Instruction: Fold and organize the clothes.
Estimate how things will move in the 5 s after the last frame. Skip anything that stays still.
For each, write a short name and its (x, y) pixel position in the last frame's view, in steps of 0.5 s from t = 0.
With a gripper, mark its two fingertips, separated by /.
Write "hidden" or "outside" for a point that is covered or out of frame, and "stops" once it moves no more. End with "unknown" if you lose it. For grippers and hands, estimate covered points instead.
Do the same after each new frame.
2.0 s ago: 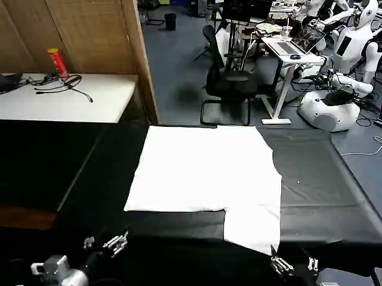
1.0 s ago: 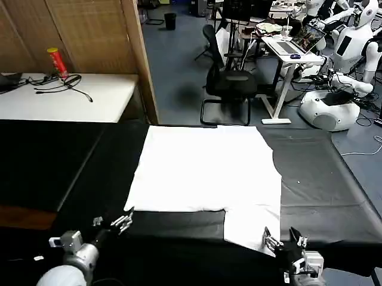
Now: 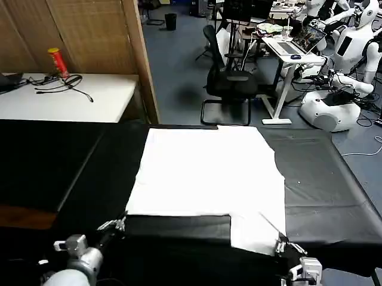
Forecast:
white T-shirt: (215, 180) (213, 188) (211, 182) (208, 169) (208, 166) (208, 166) (208, 166) (208, 166) (207, 171) (205, 181) (204, 185)
robot's left gripper: (129, 212)/(129, 212) (124, 222)/(124, 222) (120, 198)/(120, 198) (126, 178)/(126, 178) (135, 171)/(138, 171) (123, 174)/(142, 173) (122, 192)/(138, 191) (130, 195)/(131, 195) (129, 200)/(129, 200) (112, 211)/(133, 211) (104, 227)/(127, 228)
robot's right gripper: (285, 235)/(285, 235) (287, 231)/(287, 231) (283, 194)/(283, 194) (274, 166)/(274, 166) (260, 161)/(268, 161) (261, 174)/(281, 173) (272, 192)/(285, 192) (277, 196)/(279, 196) (279, 202)/(281, 202) (277, 216)/(286, 216) (271, 213)/(293, 211)

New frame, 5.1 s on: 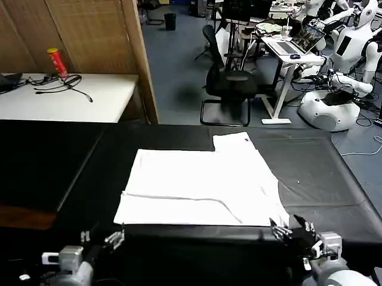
white T-shirt: (204, 185) (204, 185) (204, 185) (204, 185) (204, 185) (203, 185) (203, 187) (203, 193) (202, 199) stops
robot's left gripper: (104, 222)/(128, 222) (119, 167)/(139, 166) (137, 142)/(154, 142) (134, 148)/(150, 147) (142, 149)/(145, 149) (143, 149)/(145, 149) (138, 144)/(141, 144) (134, 163)/(137, 163) (131, 178)/(134, 179) (120, 191)/(140, 197) (116, 181)/(136, 184)
robot's right gripper: (269, 204)/(292, 201) (267, 148)/(288, 145) (251, 140)/(268, 139) (244, 140)/(260, 139) (247, 143)/(250, 143) (248, 138)/(250, 138) (261, 139)/(263, 139) (270, 159)/(272, 159) (265, 182)/(267, 181) (255, 188)/(273, 182) (266, 169)/(286, 166)

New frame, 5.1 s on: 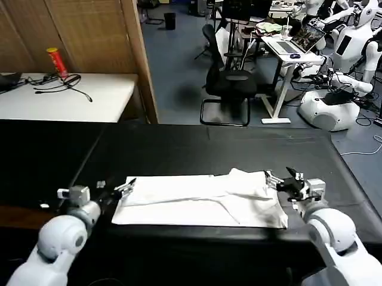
white T-shirt: (201, 200) (199, 198) (196, 195) (193, 192) (194, 193) (194, 193) (192, 193) (154, 190) (159, 188) (175, 190) (178, 190)
robot's left gripper: (119, 177)/(138, 178) (128, 177)/(139, 176) (134, 177)/(134, 177) (120, 167)/(138, 168) (110, 167)/(128, 166) (117, 184)/(129, 183) (129, 187)/(129, 187) (89, 177)/(89, 177) (108, 171)/(108, 171) (176, 175)/(176, 175) (193, 176)/(211, 179)
robot's right gripper: (266, 167)/(286, 164) (263, 169)/(279, 170) (267, 170)/(268, 170) (254, 165)/(271, 165) (260, 164)/(279, 162) (257, 164)/(277, 161) (255, 163)/(275, 160) (257, 163)/(277, 160) (259, 166)/(280, 164) (266, 172)/(288, 171) (265, 175)/(286, 173)

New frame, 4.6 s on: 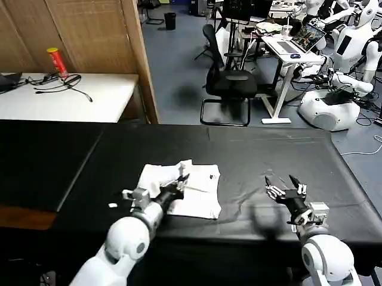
white T-shirt: (178, 190) (178, 190) (178, 190) (179, 190) (179, 190) (180, 190) (180, 190) (180, 190) (178, 190) (165, 187) (110, 176)
robot's left gripper: (187, 176)/(187, 176) (192, 176)/(211, 179) (199, 170)/(217, 171) (150, 161)/(170, 164) (141, 168)/(160, 171) (140, 171)/(159, 173) (142, 175)/(160, 176) (141, 177)/(156, 173) (149, 179)/(149, 179) (141, 175)/(141, 175) (92, 159)/(92, 159)
robot's right gripper: (267, 173)/(289, 172) (263, 175)/(284, 173) (243, 177)/(262, 173) (193, 198)/(209, 183) (181, 191)/(182, 189) (191, 202)/(205, 185) (215, 200)/(233, 188) (223, 194)/(243, 186) (224, 190)/(244, 182) (225, 189)/(245, 181) (227, 186)/(247, 179)

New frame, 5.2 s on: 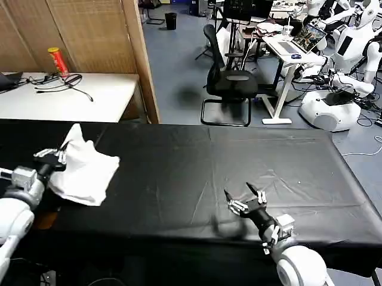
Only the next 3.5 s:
white T-shirt: (83, 171) (109, 177) (131, 187) (133, 187) (134, 187) (177, 182) (184, 183) (184, 183)
robot's left gripper: (71, 146)/(71, 146) (113, 156)/(135, 162) (155, 166)/(176, 171) (137, 163)/(158, 167) (128, 163)/(150, 167) (125, 167)/(147, 170) (123, 171)/(145, 174) (117, 179)/(140, 181)
robot's right gripper: (226, 186)/(246, 180) (225, 190)/(244, 184) (206, 195)/(225, 190) (168, 191)/(186, 187) (166, 187)/(168, 187) (195, 180)/(212, 174) (226, 181)/(244, 174) (242, 174)/(263, 167)

